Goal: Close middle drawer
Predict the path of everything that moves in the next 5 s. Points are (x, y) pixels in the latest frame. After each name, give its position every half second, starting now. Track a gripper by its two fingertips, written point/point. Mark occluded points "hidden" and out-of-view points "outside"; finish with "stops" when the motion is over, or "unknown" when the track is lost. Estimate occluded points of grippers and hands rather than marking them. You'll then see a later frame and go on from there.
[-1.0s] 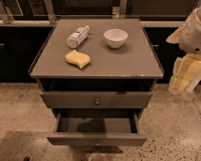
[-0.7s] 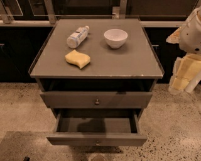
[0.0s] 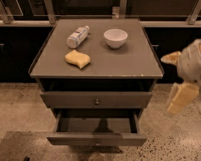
gray drawer with metal knob: (97, 127) (97, 127) (97, 127) (97, 127) (97, 127) (97, 127) (97, 127) (97, 127) (97, 127) (97, 124) (97, 121)
robot gripper: (161, 60)/(169, 114) (152, 89)/(155, 137) (149, 108)/(146, 148) (149, 117)/(145, 155) (145, 125)/(143, 154) (141, 133)/(140, 149) (136, 141)/(137, 144) (135, 142)/(136, 145) (134, 144)/(135, 146) (133, 137)/(134, 140) (133, 134)/(133, 136)

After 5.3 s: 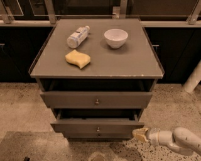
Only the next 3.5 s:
gray drawer with metal knob: (97, 119) (98, 117) (98, 115) stops
robot gripper: (133, 131)/(133, 134) (130, 126)/(131, 129) (128, 123)/(128, 125) (128, 122)/(128, 125) (132, 129)/(132, 131) (138, 134)/(137, 139) (142, 133)/(135, 144) (146, 132)/(134, 149)

